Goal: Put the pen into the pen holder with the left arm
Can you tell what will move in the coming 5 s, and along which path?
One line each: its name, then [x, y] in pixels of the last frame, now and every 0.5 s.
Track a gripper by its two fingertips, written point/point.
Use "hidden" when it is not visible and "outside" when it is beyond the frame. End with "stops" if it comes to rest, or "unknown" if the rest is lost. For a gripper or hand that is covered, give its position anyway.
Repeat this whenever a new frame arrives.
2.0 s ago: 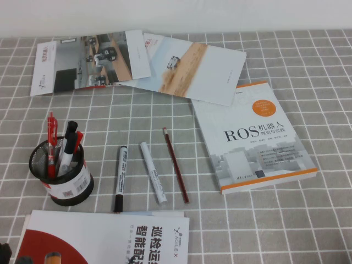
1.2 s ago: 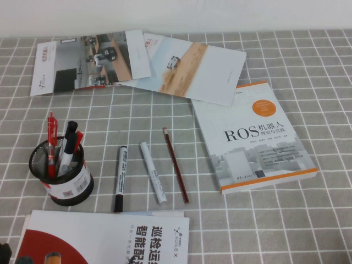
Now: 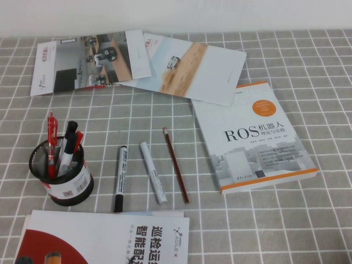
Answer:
robot's left gripper: outside [10, 194]/[10, 194] [83, 165]/[83, 165] [133, 176]/[133, 176] [122, 167]/[137, 172] [128, 157]/[142, 167] [125, 162]/[139, 173] [115, 157]/[130, 166] [116, 161]/[132, 168] [118, 163]/[134, 169] [119, 170]/[135, 175]

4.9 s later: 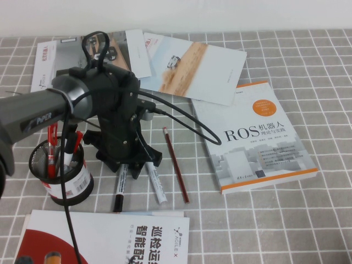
white marker with black cap: [122, 179] [123, 180] [123, 179] [139, 143] [143, 117] [94, 128] [42, 119] [49, 125] [42, 128] [55, 138] [55, 142]
robot's left gripper: [119, 169]/[135, 175] [125, 171]/[130, 173] [125, 171]/[130, 173] [128, 151]/[133, 153] [145, 99]/[150, 101] [90, 115]/[96, 117] [32, 114]/[39, 115] [39, 119]/[46, 120] [35, 117]/[41, 117] [49, 128]/[55, 129] [48, 130]/[57, 132]

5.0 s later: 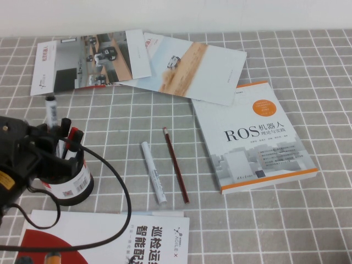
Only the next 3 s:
white marker with black cap: [55, 142] [54, 149] stops
robot's left gripper: [48, 130]/[57, 132] [30, 126]/[52, 129] outside outside outside outside outside

